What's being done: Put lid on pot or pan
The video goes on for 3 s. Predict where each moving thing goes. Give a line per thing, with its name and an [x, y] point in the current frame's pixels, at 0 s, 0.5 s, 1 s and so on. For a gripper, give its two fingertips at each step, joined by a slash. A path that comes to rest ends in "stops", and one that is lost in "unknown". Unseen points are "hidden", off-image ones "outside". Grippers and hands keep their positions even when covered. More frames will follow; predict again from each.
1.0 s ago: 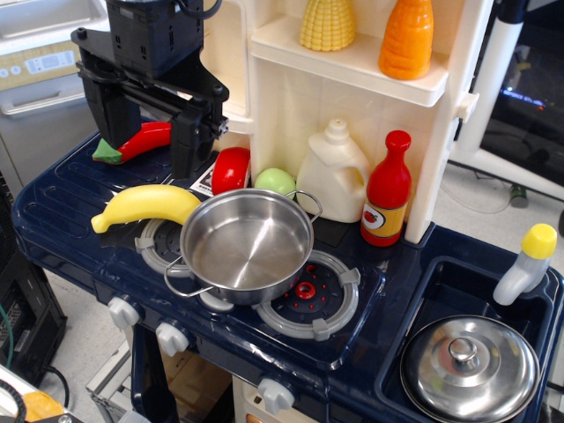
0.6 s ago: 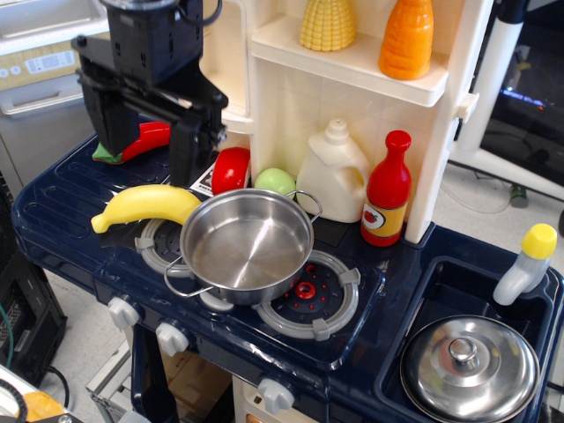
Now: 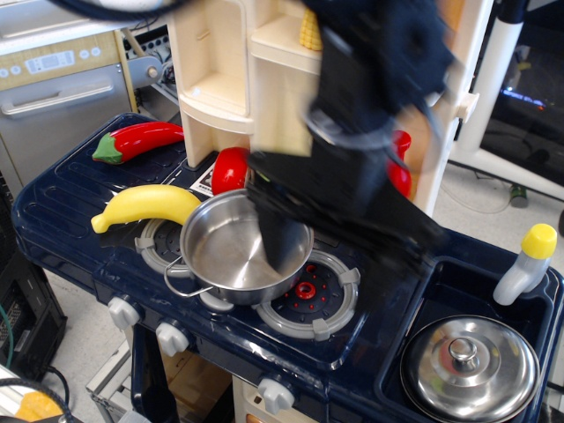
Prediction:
steel lid with knob: [470, 369] [470, 369] [470, 369] [469, 370] [487, 368] [412, 304] [283, 228]
black robot gripper: [279, 268]/[375, 308] [378, 310]/[468, 350] [424, 331]/[501, 367] [436, 349]/[500, 378] [466, 352]/[504, 369] [396, 286]/[432, 303] [270, 209]/[297, 224]

